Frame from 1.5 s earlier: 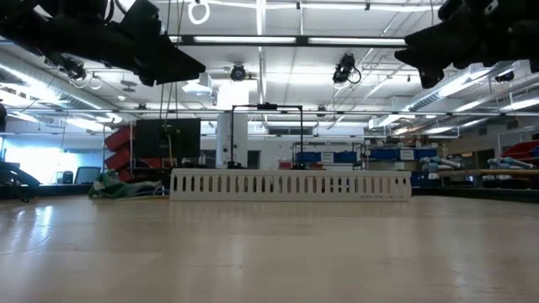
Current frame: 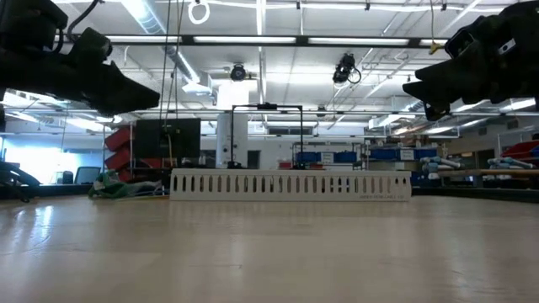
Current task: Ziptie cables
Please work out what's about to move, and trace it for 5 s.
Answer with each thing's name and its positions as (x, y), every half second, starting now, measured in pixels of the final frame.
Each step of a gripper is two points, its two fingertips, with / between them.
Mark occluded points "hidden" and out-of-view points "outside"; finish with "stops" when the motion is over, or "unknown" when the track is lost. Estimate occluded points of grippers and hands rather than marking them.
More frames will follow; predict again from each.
robot's left gripper: (161, 102)/(162, 95) (155, 108)/(155, 102) (152, 98)/(149, 94) (153, 109)/(145, 104) (154, 104)/(148, 98) stops

